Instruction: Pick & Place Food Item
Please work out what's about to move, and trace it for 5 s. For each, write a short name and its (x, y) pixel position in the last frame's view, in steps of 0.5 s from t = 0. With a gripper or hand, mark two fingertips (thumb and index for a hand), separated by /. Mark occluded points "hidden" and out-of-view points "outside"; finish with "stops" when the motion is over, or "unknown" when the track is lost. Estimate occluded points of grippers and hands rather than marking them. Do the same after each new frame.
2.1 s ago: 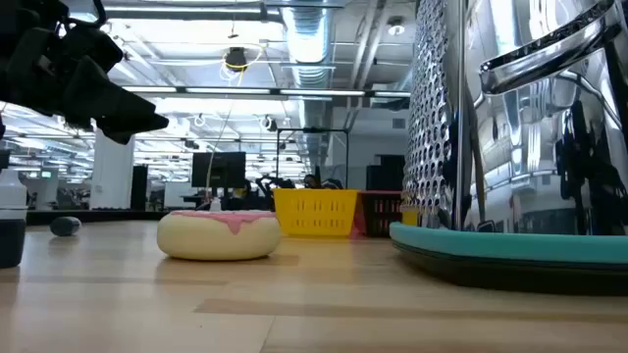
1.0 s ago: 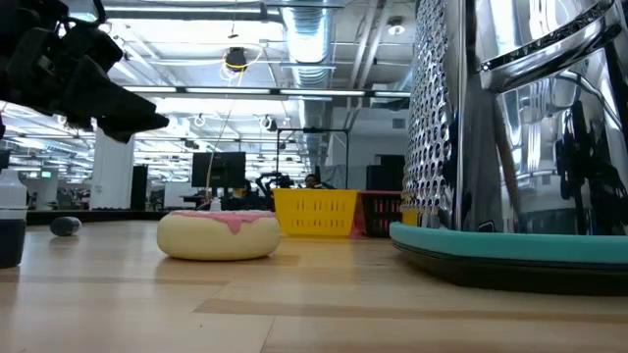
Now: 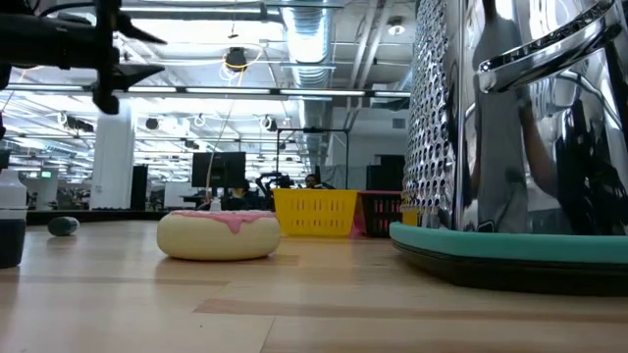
small white-capped bottle: (216, 213) (216, 213) (216, 213) (216, 213) (216, 213) hidden hidden (269, 177) (315, 177) hidden hidden
robot's left gripper: (166, 64)/(168, 41) (195, 30)/(198, 8) (191, 122)/(195, 115) (224, 163)/(220, 160) (221, 202)/(217, 202) (216, 220)/(213, 221) (223, 217)/(223, 217) (281, 133)/(282, 131) (308, 178)/(310, 178) (295, 189)/(297, 189) (299, 185)/(302, 186)
robot's right gripper: (486, 100)/(484, 105) (525, 14)/(521, 24) outside outside outside stops

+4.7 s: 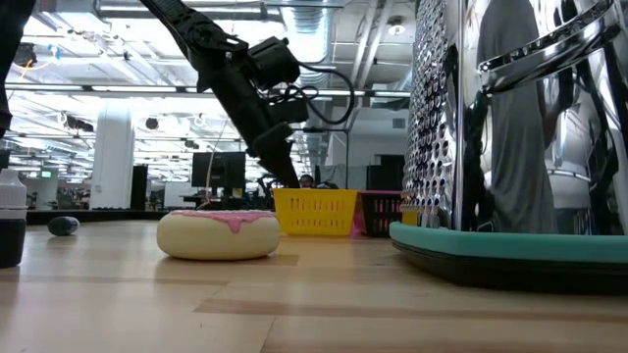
dark green bottle: (65, 227) (65, 227) (65, 227) (65, 227) (65, 227) (65, 227) (72, 227) (151, 197) (248, 161) (311, 150) (313, 173)
robot's left gripper: (296, 188)/(298, 188) (298, 183)/(302, 184) (199, 145)/(204, 135) (71, 177)/(99, 170) (58, 201)/(85, 200) (52, 224)/(79, 225) (68, 240)/(88, 240) (120, 229)/(135, 227) (263, 165)/(270, 158) (316, 156)/(321, 151) (319, 184)/(321, 182)

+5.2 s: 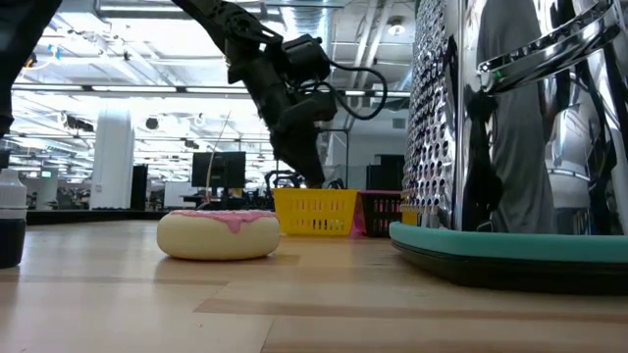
dark blue bottle with white cap: (7, 220) (7, 220) (7, 220) (7, 220) (7, 220) (7, 220) (22, 218) (188, 143) (295, 167) (318, 186) hidden
robot's left gripper: (318, 184)/(320, 182) (323, 166)/(328, 162) (217, 88)/(206, 71) (58, 42)/outside (53, 170)/outside (35, 215)/outside (33, 220)/(10, 218) (190, 142)/(188, 140) (299, 157)/(300, 155) (323, 183)/(325, 182) (326, 175)/(330, 172)

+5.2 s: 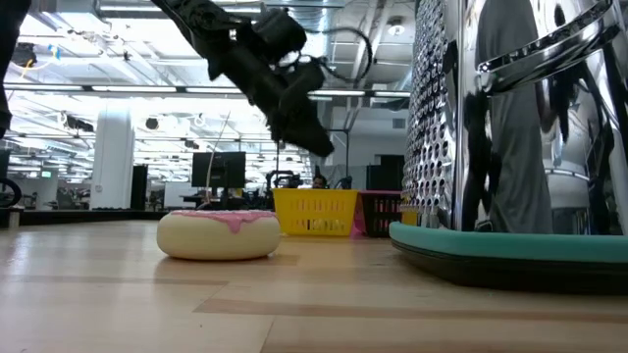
small red bottle: hidden hidden hidden hidden hidden hidden hidden hidden (376, 93) (344, 135) hidden
robot's left gripper: (328, 153)/(332, 149) (319, 51)/(322, 40) (308, 24)/(310, 7) (308, 25)/(310, 8) (308, 25)/(310, 9) (308, 25)/(311, 8) (307, 27)/(310, 10) (287, 47)/(288, 31) (257, 92)/(260, 80) (261, 102)/(267, 87) (269, 101)/(275, 86)
robot's right gripper: outside/(497, 14) (604, 107)/(602, 122) (613, 175)/(624, 180) (609, 207)/(626, 207) (624, 234)/outside outside outside (545, 165)/(550, 167) (400, 90)/(402, 95) (348, 135)/(350, 140) (336, 171)/(339, 174)

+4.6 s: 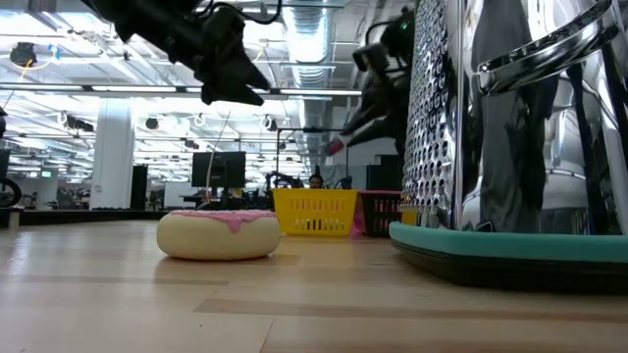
hand on the left: outside outside outside outside outside outside outside outside (249, 197)/(241, 204) (95, 144)/(79, 149) outside
robot's right gripper: (343, 144)/(346, 149) (336, 173)/(338, 176) (332, 168)/(339, 177) (386, 150)/(394, 156) (453, 164)/(447, 162) (446, 208)/(440, 206) (441, 220)/(435, 220) (440, 226)/(434, 226) (436, 235)/(431, 234) (426, 218)/(424, 218) (419, 221)/(421, 222)

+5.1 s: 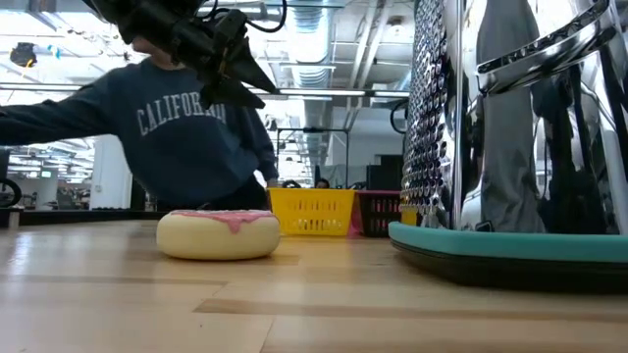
black bottle with white cap: hidden hidden hidden hidden hidden (379, 119) (322, 153) (316, 151) hidden hidden hidden
hand on the right: (269, 197)/(275, 204) (269, 197)/(275, 205) (311, 170)/(313, 179) outside outside outside outside outside outside outside outside
robot's left gripper: (265, 106)/(273, 91) (265, 106)/(273, 91) (265, 106)/(273, 90) (265, 105)/(273, 90) (265, 105)/(273, 91) (265, 105)/(273, 91) (266, 104)/(273, 90) (266, 104)/(273, 90) (266, 105)/(272, 91) (256, 108)/(255, 94) (192, 118)/(178, 101)
robot's right gripper: (423, 226)/(424, 227) (427, 234)/(430, 234) (429, 243)/(431, 243) (453, 244)/(454, 244) (466, 163)/(466, 167) (375, 128)/(376, 132) (321, 162)/(322, 165) (313, 158)/(316, 163) (313, 136)/(318, 149) (373, 78)/(377, 90) (422, 48)/(429, 60)

